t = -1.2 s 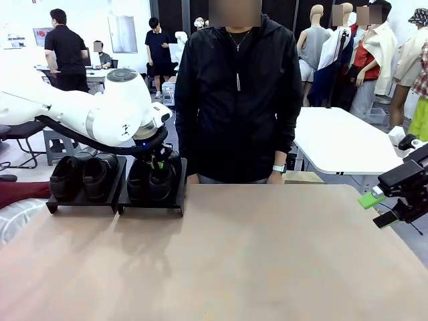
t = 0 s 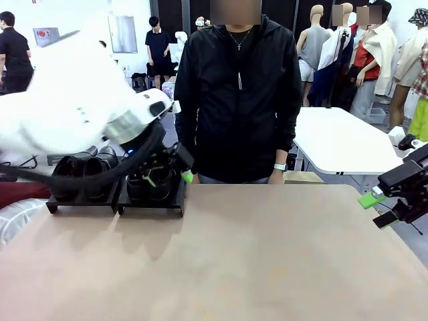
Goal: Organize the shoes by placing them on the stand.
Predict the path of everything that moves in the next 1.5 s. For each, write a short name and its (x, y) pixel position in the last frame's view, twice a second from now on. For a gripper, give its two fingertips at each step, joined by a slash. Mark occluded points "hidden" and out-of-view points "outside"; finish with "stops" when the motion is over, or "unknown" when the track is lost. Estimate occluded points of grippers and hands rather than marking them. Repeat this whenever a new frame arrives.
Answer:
robot's left gripper: (189, 178)/(159, 180) (100, 209)/(89, 211) (42, 210)/(41, 215) (51, 209)/(47, 213)

